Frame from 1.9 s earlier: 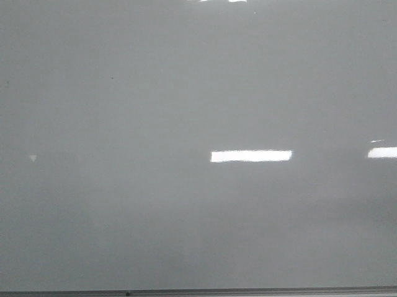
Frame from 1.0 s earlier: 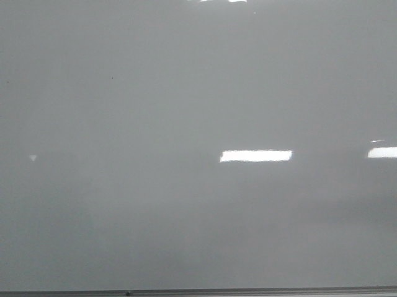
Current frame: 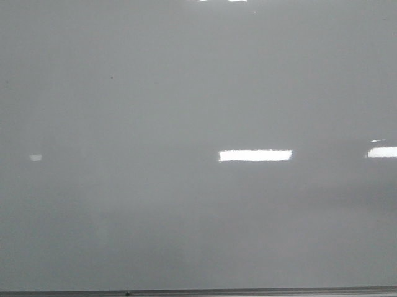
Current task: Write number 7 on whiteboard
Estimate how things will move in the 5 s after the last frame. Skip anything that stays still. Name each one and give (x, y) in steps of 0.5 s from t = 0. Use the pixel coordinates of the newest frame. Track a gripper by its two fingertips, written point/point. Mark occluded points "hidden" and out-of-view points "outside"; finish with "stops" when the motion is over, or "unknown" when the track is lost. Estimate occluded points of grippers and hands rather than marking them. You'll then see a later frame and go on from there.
whiteboard marker with taped red piece: hidden hidden hidden hidden hidden hidden hidden (51, 84) (112, 74) (115, 74) (111, 77)
robot's left gripper: outside outside outside outside outside outside outside (76, 94)/(79, 98) (118, 80)/(115, 88) (118, 79)/(115, 87) (115, 57)/(111, 70)
robot's right gripper: outside outside outside outside outside outside outside outside outside/(368, 3) (132, 3)/(175, 38) (145, 8)/(159, 19)

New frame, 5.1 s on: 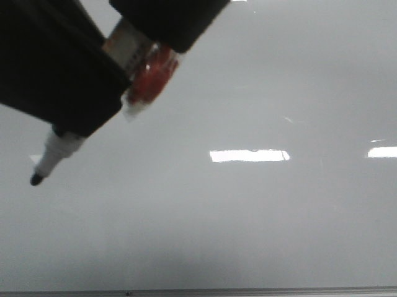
whiteboard marker with taped red piece: (110, 77) (200, 69) (194, 45) (162, 61) (170, 108) (188, 163) (151, 83) (55, 63) (22, 59) (43, 75) (10, 55)
robot's left gripper: (115, 43)/(109, 59) outside outside outside outside outside outside outside (35, 56)/(29, 68) (40, 70)/(36, 79) (3, 79)/(11, 81)
robot's right gripper: (149, 12)/(162, 22) (225, 36)/(235, 37) (209, 21)/(223, 24) (149, 50)/(162, 52) (225, 45)/(236, 48) (207, 138)/(219, 139) (165, 64)/(175, 61) (95, 2)/(107, 4) outside outside outside

